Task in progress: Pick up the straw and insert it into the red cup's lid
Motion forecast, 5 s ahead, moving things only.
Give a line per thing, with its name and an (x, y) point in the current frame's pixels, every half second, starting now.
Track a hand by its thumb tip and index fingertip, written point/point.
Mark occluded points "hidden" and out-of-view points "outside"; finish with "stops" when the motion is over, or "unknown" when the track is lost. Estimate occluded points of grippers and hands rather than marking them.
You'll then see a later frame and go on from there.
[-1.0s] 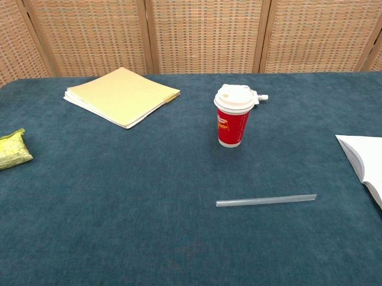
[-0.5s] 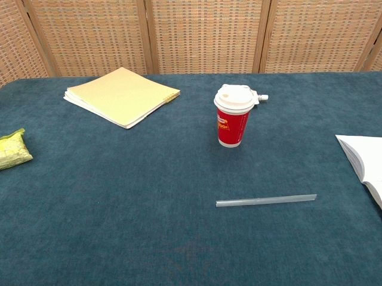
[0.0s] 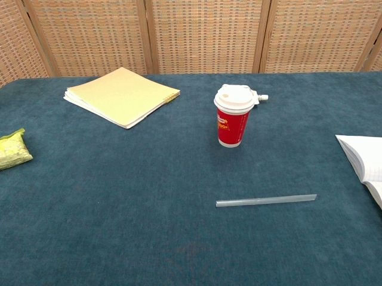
clear plastic straw: (266, 200) (266, 200) (266, 200) (266, 200) (266, 200) (266, 200) (266, 200) (270, 175) (284, 46) (272, 1) (247, 5)
five-fingered robot hand: outside (330, 175)/(319, 141) (282, 184)/(276, 164) (261, 203)/(256, 186) (252, 207)/(251, 192) (251, 204)/(249, 196) (252, 204)/(251, 199) (258, 178)/(255, 172) (279, 34)/(275, 32) outside outside

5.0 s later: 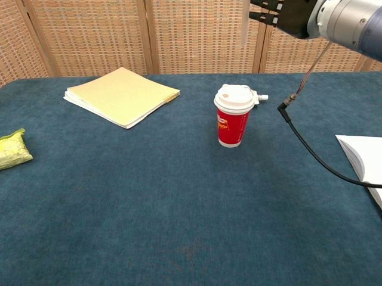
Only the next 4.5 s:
clear plastic straw: (247, 5) (233, 32) (228, 40) (226, 44) (226, 48) (227, 51) (225, 84) (227, 101) stops
five-fingered robot hand: outside (232, 10)/(234, 10) (227, 22)/(229, 23) (225, 28)/(227, 29) (226, 33)/(227, 35) (227, 38)/(228, 40) (224, 36)/(226, 36) (228, 36)/(229, 33) (265, 39)/(263, 18) (358, 93)/(353, 24)

